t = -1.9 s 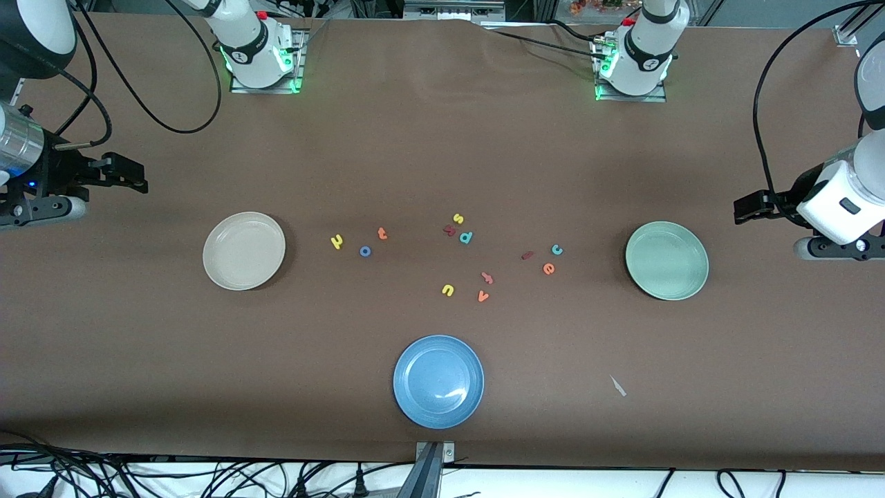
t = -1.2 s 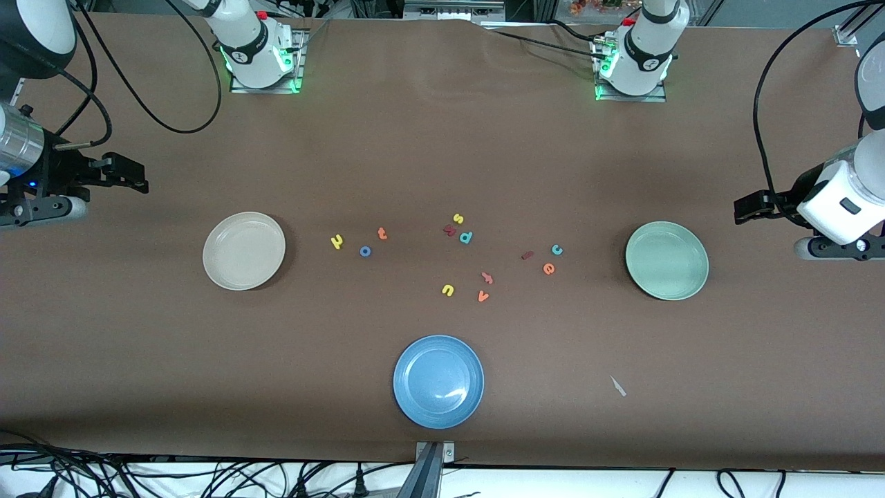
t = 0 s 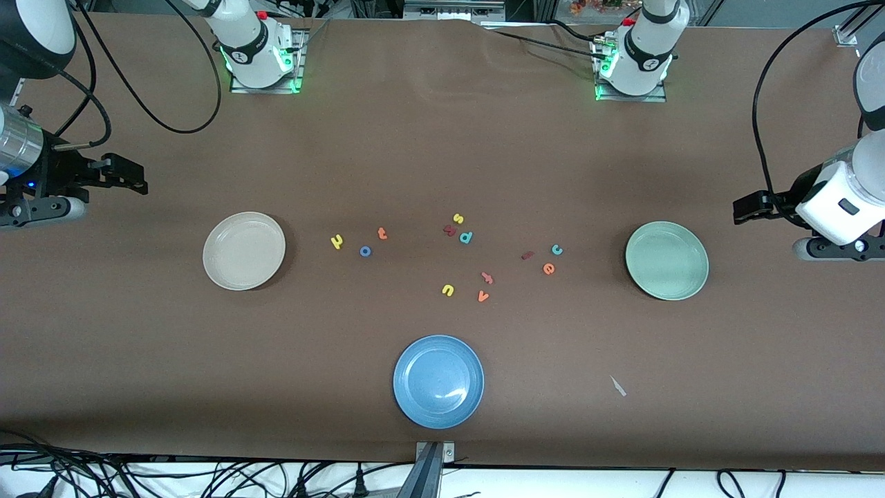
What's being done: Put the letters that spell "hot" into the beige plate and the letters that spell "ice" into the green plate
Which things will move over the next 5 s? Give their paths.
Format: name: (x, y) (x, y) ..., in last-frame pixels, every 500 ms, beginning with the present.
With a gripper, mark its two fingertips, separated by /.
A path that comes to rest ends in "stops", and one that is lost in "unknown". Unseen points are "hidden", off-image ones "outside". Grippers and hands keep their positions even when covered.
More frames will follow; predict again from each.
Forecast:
robot's left gripper: (736, 218)/(792, 218) (678, 227)/(729, 221) (607, 262)/(651, 248) (574, 272)/(612, 258) (558, 258)/(594, 250) (561, 250)/(594, 248) (547, 246)/(577, 246) (545, 246)/(572, 246) (544, 245)/(565, 245) stops
robot's right gripper: (90, 197)/(143, 189) (90, 197)/(143, 189) (90, 197)/(143, 189) (90, 197)/(143, 189) (90, 197)/(143, 189) (90, 197)/(143, 189) (90, 197)/(143, 189) (90, 197)/(143, 189) (93, 199)/(146, 191) (139, 226)/(184, 218) (217, 235)/(258, 224)

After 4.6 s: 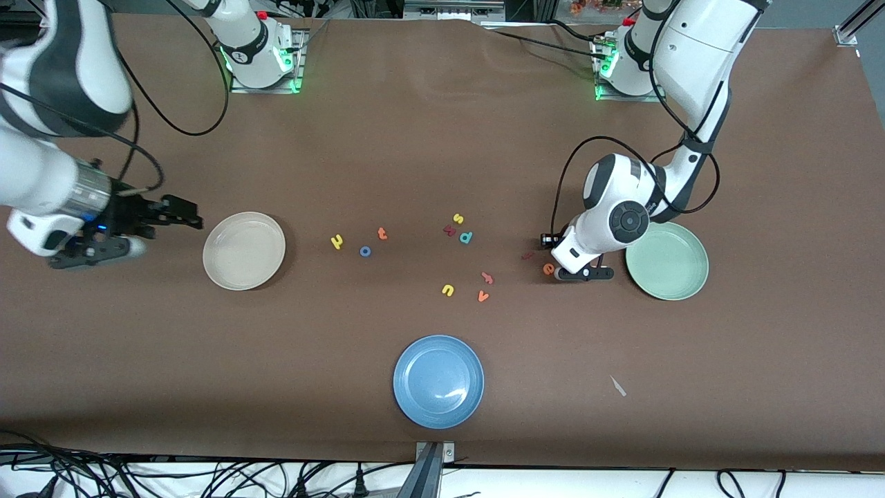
yellow letter h: (337, 242) (337, 242) (337, 242) (337, 242) (337, 242) (337, 242) (337, 242) (337, 242) (339, 242) (341, 242) (303, 243)
robot's right gripper: (159, 234)/(202, 225) (231, 235)/(272, 223) (276, 239)/(315, 230) (298, 240)/(334, 228) (311, 240)/(344, 226) (318, 243)/(350, 229) (322, 245)/(352, 230) (325, 245)/(352, 231) (330, 244)/(349, 235) (336, 243)/(345, 238) (320, 245)/(329, 240)

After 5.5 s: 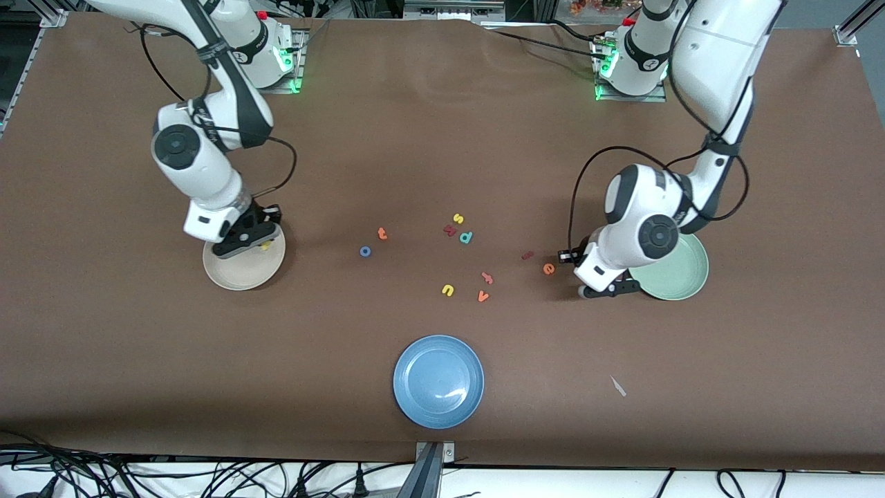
yellow letter h: (264, 245) (242, 250) (227, 253) hidden hidden (227, 253) (227, 253) (227, 253) (227, 253) (227, 253) hidden
robot's left gripper: (566, 258)/(576, 257) (625, 246)/(636, 245) (661, 250)/(671, 249) (646, 254)/(669, 253) (600, 266)/(637, 256) (554, 291)/(582, 269) (538, 290)/(560, 268) (539, 284)/(556, 267) (539, 278)/(551, 267) stops
robot's right gripper: (258, 243)/(268, 239) (200, 245)/(217, 238) (201, 245)/(223, 236) (247, 246)/(271, 239) (301, 259)/(326, 253) (349, 251)/(372, 247) (348, 253)/(372, 250) (353, 251)/(375, 249) (358, 251)/(377, 248) (360, 252)/(371, 250) (326, 259)/(337, 258)

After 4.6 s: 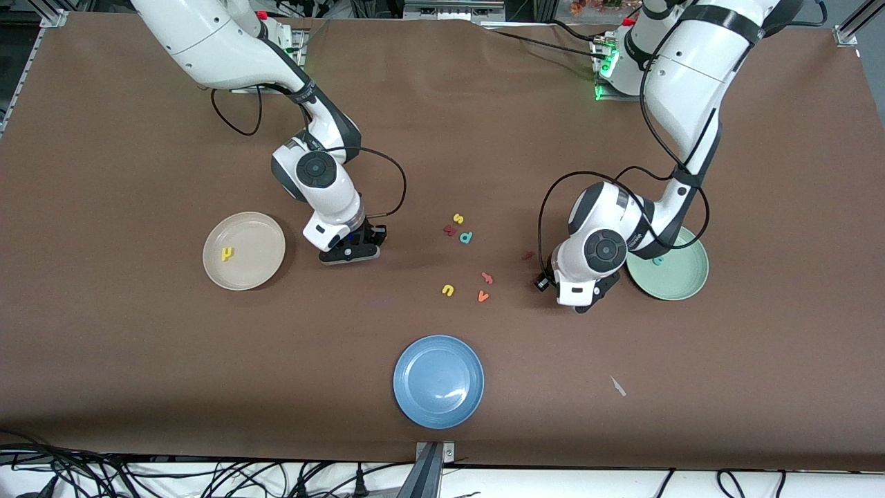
orange letter e: hidden hidden hidden (633, 240) (661, 235) hidden hidden hidden (669, 241) stops
robot's left gripper: (540, 276)/(552, 265) (542, 274)/(550, 267) (558, 269)/(560, 267) (633, 241)/(636, 240) (657, 234)/(662, 233) (634, 243)/(666, 235) (574, 272)/(601, 246) (541, 290)/(552, 256) (532, 282)/(535, 251) (531, 277)/(532, 249) (527, 273)/(526, 249)
robot's right gripper: (361, 252)/(371, 250) (305, 263)/(316, 260) (239, 257)/(250, 253) (236, 253)/(261, 245) (303, 249)/(331, 243) (357, 236)/(384, 234) (364, 237)/(390, 236) (366, 237)/(389, 236) (371, 238)/(384, 238) (375, 239)/(382, 238) (357, 247)/(364, 246)

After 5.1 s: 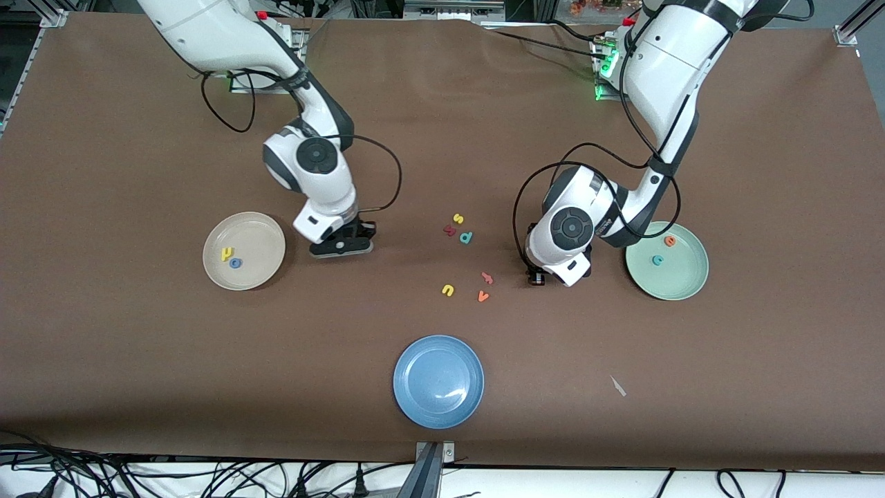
robot's left gripper: (527, 272)/(526, 249) (528, 268)/(527, 250) (528, 261)/(528, 258) (528, 263)/(528, 261) (578, 254)/(579, 251) (656, 243)/(658, 241) (656, 244)/(661, 240) (660, 257)/(688, 235) (723, 229)/(768, 212) (764, 218)/(815, 213) (757, 234)/(810, 233)
robot's right gripper: (347, 249)/(354, 249) (263, 250)/(272, 248) (227, 238)/(245, 234) (194, 238)/(236, 235) (125, 205)/(175, 205) (85, 178)/(140, 180) stops

